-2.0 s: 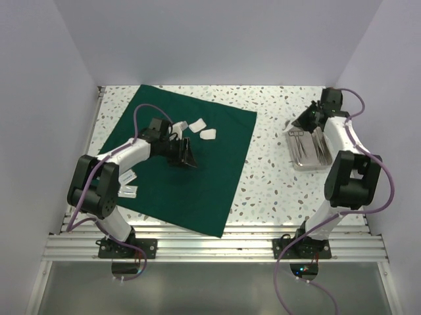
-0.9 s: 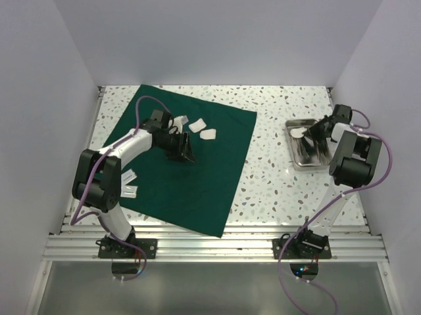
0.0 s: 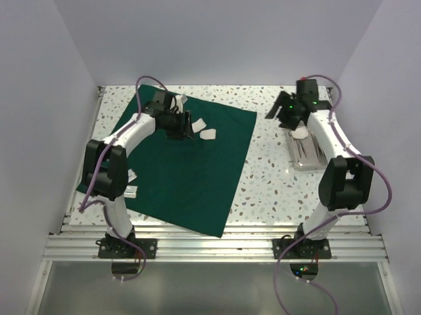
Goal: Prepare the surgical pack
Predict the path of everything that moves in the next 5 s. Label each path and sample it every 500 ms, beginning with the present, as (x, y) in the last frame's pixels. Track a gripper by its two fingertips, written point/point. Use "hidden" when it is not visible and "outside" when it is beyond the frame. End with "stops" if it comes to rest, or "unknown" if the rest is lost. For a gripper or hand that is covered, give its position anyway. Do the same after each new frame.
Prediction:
white gauze pad: (197, 125) (197, 125) (197, 125) (198, 125) (201, 124) (208, 120) (212, 131) stops
robot's left gripper: (183, 139)/(194, 138) (184, 126)/(193, 124) (188, 127)/(195, 123) (192, 126)/(195, 124) (194, 124)/(194, 124) (204, 117)/(204, 117) (210, 127)/(210, 127) (207, 128)/(207, 128) (205, 131)/(205, 131) (205, 132)/(205, 132) (206, 129)/(206, 129)
robot's right gripper: (268, 118)/(280, 125) (247, 146)/(259, 150) (246, 148)/(257, 152) (246, 149)/(257, 153) (246, 149)/(257, 153) (246, 151)/(256, 155) stops

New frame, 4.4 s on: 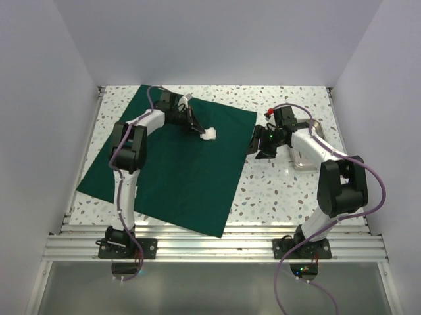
robot's left gripper: (205, 132)/(205, 132) (206, 129)/(206, 129) (206, 131)/(206, 131) (203, 130)/(204, 129) (197, 130)/(202, 128) (196, 141)/(203, 136) (199, 140)/(206, 134) (201, 139)/(206, 133) (203, 137)/(206, 133) (205, 130)/(205, 130) (206, 131)/(206, 131)
robot's right gripper: (246, 153)/(256, 157) (246, 154)/(256, 158) (246, 154)/(256, 158) (246, 155)/(256, 158) (246, 155)/(255, 159) (246, 155)/(255, 159) (245, 155)/(254, 159) (246, 155)/(254, 159) (245, 156)/(254, 159) (235, 145)/(247, 150) (219, 144)/(230, 146)

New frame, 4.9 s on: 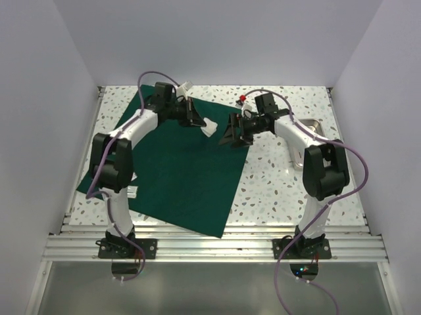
white gauze pad: (209, 127) (212, 150) (214, 160) hidden hidden (302, 154) (302, 154) (302, 154) hidden hidden hidden
white gauze pad: (209, 128) (211, 151) (213, 162) hidden hidden (302, 154) (302, 154) (302, 154) hidden hidden hidden
robot's left gripper: (206, 125)/(206, 125) (210, 155)/(210, 155) (211, 156)/(211, 156) (168, 141)/(178, 139) (165, 149)/(175, 147) (156, 152)/(168, 150) (143, 158)/(157, 155) (126, 170)/(136, 168) (127, 173)/(136, 172) (128, 178)/(137, 177) (132, 177)/(133, 177)
robot's right gripper: (220, 143)/(231, 146) (214, 156)/(219, 155) (213, 166)/(213, 166) (249, 146)/(249, 146) (294, 142)/(294, 142) (296, 154)/(299, 156) (303, 146)/(318, 154) (234, 154)/(248, 153) (232, 159)/(245, 158) stops

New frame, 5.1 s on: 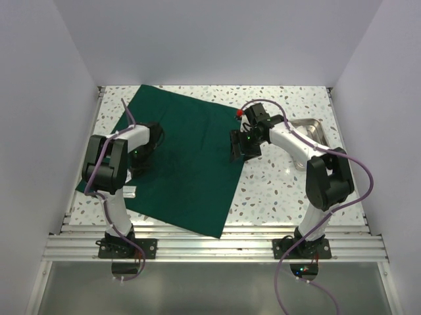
small white suture packet: (126, 177) (137, 164) (187, 147) (207, 155) (210, 159) hidden hidden hidden hidden hidden hidden
robot's left gripper: (132, 176)/(132, 176) (143, 161)/(143, 161) (184, 145)/(184, 145) (199, 155)/(199, 155) (201, 159)/(201, 159) (194, 159)/(199, 159) (147, 164)/(160, 160) (121, 175)/(139, 167) (114, 183)/(130, 174) (117, 190)/(132, 181) (121, 200)/(132, 188)
robot's right gripper: (231, 160)/(244, 159) (227, 160)/(239, 159) (208, 153)/(218, 154) (210, 152)/(215, 151) (206, 157)/(207, 157) (207, 159)/(207, 159) (270, 137)/(270, 137) (315, 137)/(315, 137) (297, 137)/(312, 135) (246, 136)/(263, 134) (236, 144)/(251, 142)

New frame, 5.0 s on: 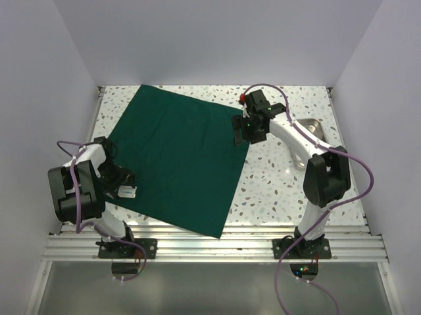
small white suture packet: (126, 192) (125, 191) (126, 190) (126, 190) (126, 190) (126, 190) (126, 189) (136, 176) (150, 159) (158, 154) (162, 157)
robot's left gripper: (122, 201)/(133, 188) (120, 203)/(131, 187) (122, 199)/(132, 183) (122, 198)/(131, 182) (122, 197)/(129, 183) (122, 199)/(130, 184) (123, 196)/(129, 184) (123, 194)/(128, 185) (145, 162)/(153, 155) (157, 159)/(163, 149) (161, 162)/(167, 152)
robot's right gripper: (236, 144)/(251, 142) (233, 144)/(248, 143) (232, 145)/(248, 143) (231, 145)/(246, 143) (231, 145)/(246, 143) (230, 145)/(245, 144) (230, 145)/(245, 143) (223, 146)/(238, 144) (199, 154)/(211, 156) (172, 158)/(181, 160) (162, 157)/(171, 159)

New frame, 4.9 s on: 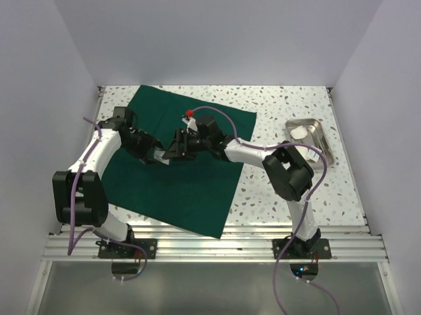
white gauze pad: (299, 133) (299, 133) hidden (299, 133) (299, 133) (299, 133) (299, 133) (291, 134) (285, 135) (214, 121) (180, 144)
white gauze pad: (302, 154) (302, 154) (302, 154) (302, 154) (302, 154) (302, 154) (302, 154) (299, 153) (298, 151) (232, 128) (197, 142)
white gauze pad: (302, 154) (302, 154) (302, 154) (302, 154) (302, 154) (302, 154) (302, 154) (299, 154) (298, 152) (232, 128) (197, 142)
small white suture packet: (314, 154) (314, 154) (314, 154) (314, 154) (315, 156) (316, 158) (316, 158) (314, 156) (314, 152) (252, 118) (210, 136)
small white suture packet: (161, 156) (166, 159) (252, 129) (292, 139) (307, 147) (304, 150) (303, 150) (300, 150) (298, 148) (234, 125) (196, 141)
steel instrument tray: (309, 144) (309, 144) (309, 144) (309, 144) (309, 144) (309, 144) (309, 144) (304, 144) (301, 143) (236, 116) (195, 130)
robot's left gripper: (160, 161)/(166, 151) (159, 165)/(169, 148) (141, 151)/(158, 139) (138, 165)/(157, 157) (138, 164)/(157, 158) (140, 165)/(158, 159) (151, 167)/(168, 163) (173, 166)/(188, 165) (174, 158)/(189, 156) (134, 156)/(150, 148) (129, 168)/(145, 159)
robot's right gripper: (163, 157)/(173, 159) (166, 160)/(166, 160) (252, 130)/(252, 130) (306, 133)/(306, 134) (304, 143)/(315, 155) (312, 151)/(323, 162) (309, 163)/(317, 172) (312, 169)/(314, 171) (315, 166)/(315, 166) (264, 125)/(265, 125) (218, 129)/(218, 129)

